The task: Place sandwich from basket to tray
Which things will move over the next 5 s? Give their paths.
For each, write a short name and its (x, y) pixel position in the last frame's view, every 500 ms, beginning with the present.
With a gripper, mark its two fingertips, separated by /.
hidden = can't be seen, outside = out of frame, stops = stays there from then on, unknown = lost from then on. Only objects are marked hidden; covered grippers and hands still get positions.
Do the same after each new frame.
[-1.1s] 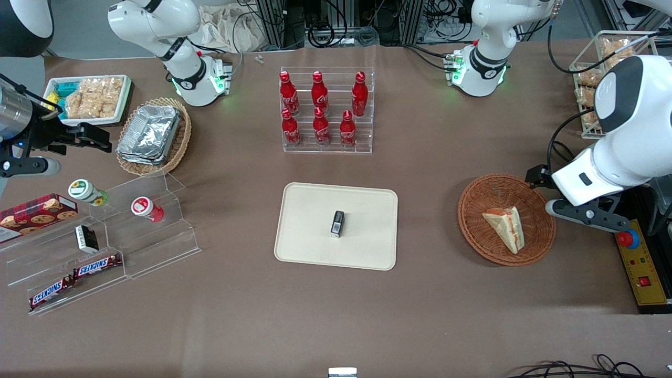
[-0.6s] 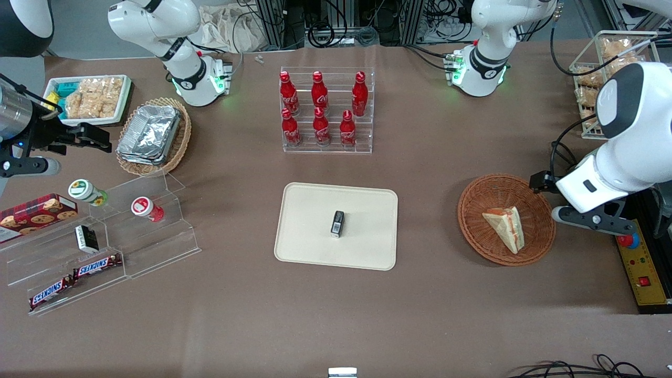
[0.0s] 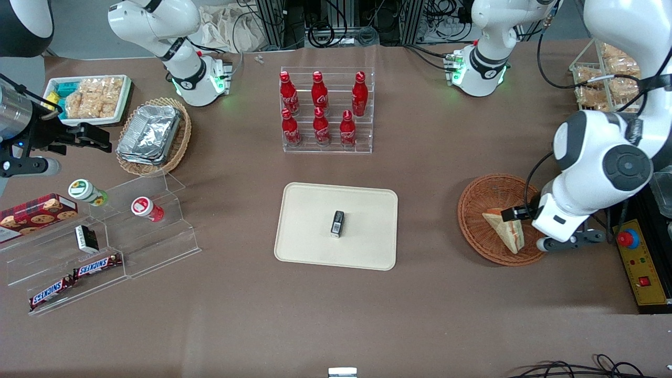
wrapped triangular sandwich: (506, 227) (506, 227) (506, 227) (506, 227) (502, 217) (492, 203) (419, 207) (388, 230) (381, 232) stops
gripper: (508, 223)/(541, 217) (500, 226)/(529, 218) (495, 226)/(522, 218) (499, 227)/(510, 222) (513, 219)/(519, 216) (492, 195)/(499, 193) (411, 192)/(418, 191) (384, 217)/(389, 218) (378, 225)/(385, 226) (370, 232)/(397, 237) (413, 236)/(447, 236)

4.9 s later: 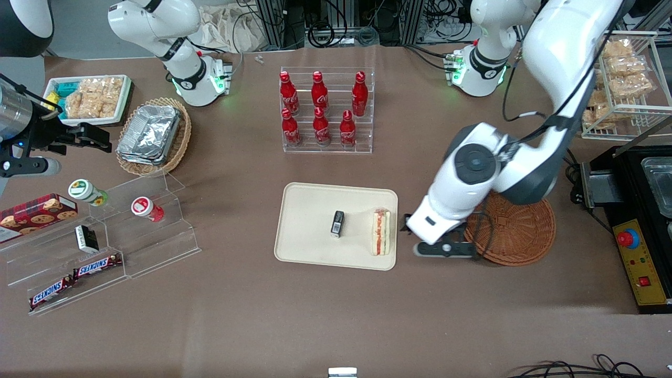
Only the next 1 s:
gripper: (407, 237)/(441, 238) (482, 211)/(519, 216) (526, 203)/(563, 212)

